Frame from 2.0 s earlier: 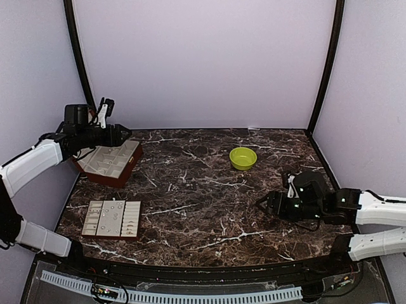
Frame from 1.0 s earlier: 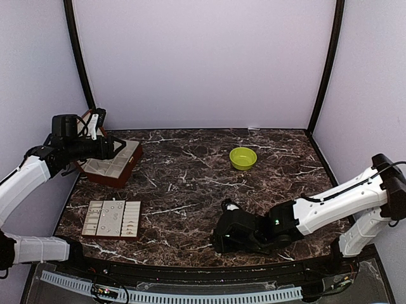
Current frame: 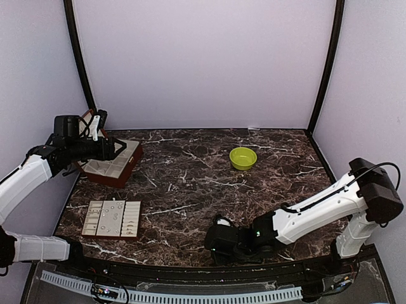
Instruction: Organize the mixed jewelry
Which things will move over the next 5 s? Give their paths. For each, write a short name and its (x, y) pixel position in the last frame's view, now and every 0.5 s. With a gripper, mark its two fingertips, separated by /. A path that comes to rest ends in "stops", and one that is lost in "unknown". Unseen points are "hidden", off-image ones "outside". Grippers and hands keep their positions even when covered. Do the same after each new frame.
small white jewelry piece: hidden hidden hidden hidden hidden (214, 208) (210, 204) (206, 201) (203, 199) stops
robot's left gripper: (115, 145)/(126, 146) (115, 145)/(126, 146) (115, 145)/(127, 146) (116, 146)/(127, 147) (129, 149)/(138, 151) (172, 182)/(173, 194) (199, 207)/(197, 219) (208, 211)/(207, 220) (210, 208)/(209, 214) (208, 207)/(208, 210) (208, 208)/(208, 209)
robot's right gripper: (212, 255)/(221, 253) (215, 256)/(222, 254) (213, 255)/(218, 254) (215, 249)/(217, 249) (217, 230)/(218, 229) (217, 209)/(218, 209) (213, 201)/(215, 201) (209, 199)/(210, 199) (207, 199)/(208, 199) stops

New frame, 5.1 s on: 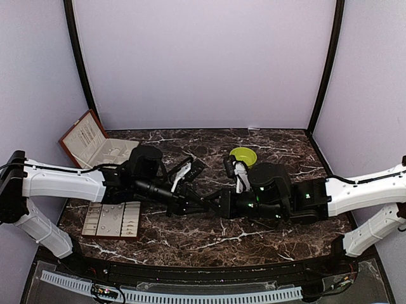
small white jewelry piece: (203, 199) (204, 202) (184, 175) hidden hidden hidden hidden hidden hidden hidden hidden
robot's left gripper: (208, 207)/(208, 209) (206, 203)/(206, 205) (182, 174)/(183, 175) (144, 145)/(146, 145) (114, 141)/(115, 141) (118, 148)/(119, 148) (120, 156)/(121, 156) (121, 156)/(122, 156) (122, 160)/(123, 160) (120, 160)/(124, 158) (119, 158)/(124, 157)
robot's right gripper: (205, 200)/(209, 200) (205, 198)/(219, 198) (221, 206)/(237, 206) (236, 210)/(251, 212) (246, 206)/(259, 210) (243, 209)/(258, 213) (240, 209)/(254, 212) (240, 208)/(254, 211) stops

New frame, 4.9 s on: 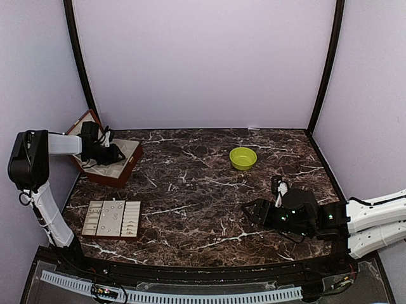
flat beige jewelry tray: (112, 220) (112, 220) (112, 220) (112, 220) (112, 220) (112, 220) (112, 220) (112, 220) (113, 220) (124, 220) (142, 221)
robot's left gripper: (120, 159)/(124, 158) (110, 141)/(118, 139) (123, 134)/(131, 134) (121, 132)/(130, 133) (126, 169)/(135, 170) (133, 210)/(141, 210) (136, 213)/(145, 212) (138, 214)/(147, 214) (140, 215)/(148, 214) (149, 216)/(156, 216) (170, 219)/(178, 219)
robot's right gripper: (242, 206)/(256, 211) (253, 205)/(268, 209) (266, 202)/(284, 207) (273, 203)/(290, 206) (266, 206)/(281, 209) (264, 206)/(279, 209) (269, 206)/(283, 211) stops

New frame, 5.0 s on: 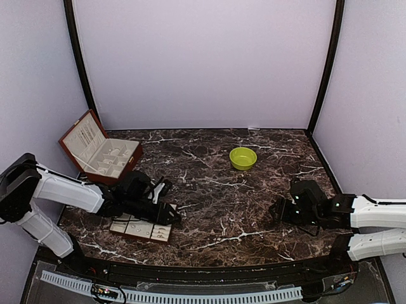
flat beige jewelry tray: (144, 221) (169, 222) (188, 223) (189, 223) (189, 222) (189, 222) (189, 222) (188, 221) stops
robot's left gripper: (173, 219)/(181, 220) (205, 221)/(213, 223) (219, 223)/(227, 224) (202, 198)/(214, 202) (163, 229)/(177, 228) (161, 243)/(174, 240) (163, 236)/(176, 230) (164, 223)/(178, 218) (172, 207)/(186, 204) (172, 197)/(185, 196) (160, 190)/(175, 192)
robot's right gripper: (270, 208)/(284, 213) (271, 208)/(285, 212) (272, 208)/(287, 212) (265, 202)/(282, 206) (236, 196)/(255, 197) (212, 198)/(228, 197) (202, 209)/(218, 206) (201, 221)/(217, 217) (193, 237)/(210, 233) (190, 234)/(208, 231) (205, 217)/(224, 215)

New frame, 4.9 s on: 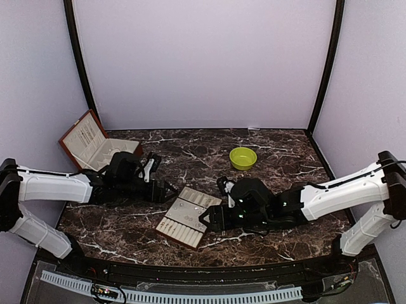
robot's left gripper: (163, 192)/(177, 193) (144, 156)/(159, 157) (134, 151)/(150, 156) (132, 152)/(148, 158) stops
robot's right gripper: (200, 219)/(218, 217) (241, 209)/(260, 209) (248, 210)/(260, 210) (240, 212)/(249, 212) (240, 214)/(246, 213) (240, 217)/(245, 216) (240, 216)/(245, 216) (241, 216)/(244, 215) (242, 214)/(243, 214) (242, 216)/(248, 215) (242, 219)/(249, 216)

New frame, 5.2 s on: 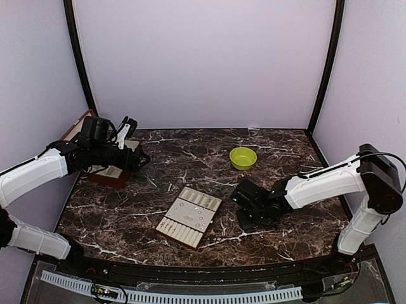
tiny metal jewelry piece: (240, 227) (240, 227) (240, 227) (237, 216) (230, 202) (223, 192) (222, 191) (221, 193) (221, 194) (220, 200) (219, 208)
robot's left gripper: (134, 154)/(150, 160) (135, 155)/(150, 161) (135, 155)/(151, 161) (135, 155)/(151, 161) (151, 160)/(163, 167) (199, 202)/(209, 210) (217, 201)/(225, 206) (223, 201)/(226, 203) (223, 199)/(226, 201) (224, 200)/(225, 200) (221, 205)/(221, 206)
robot's right gripper: (242, 220)/(248, 218) (240, 219)/(245, 217) (240, 218)/(242, 217) (241, 216)/(242, 216) (231, 203)/(232, 203) (224, 192)/(225, 192) (222, 192)/(222, 192) (221, 193)/(222, 194) (221, 194)/(221, 194) (221, 195)/(222, 195) (224, 192)/(233, 196)

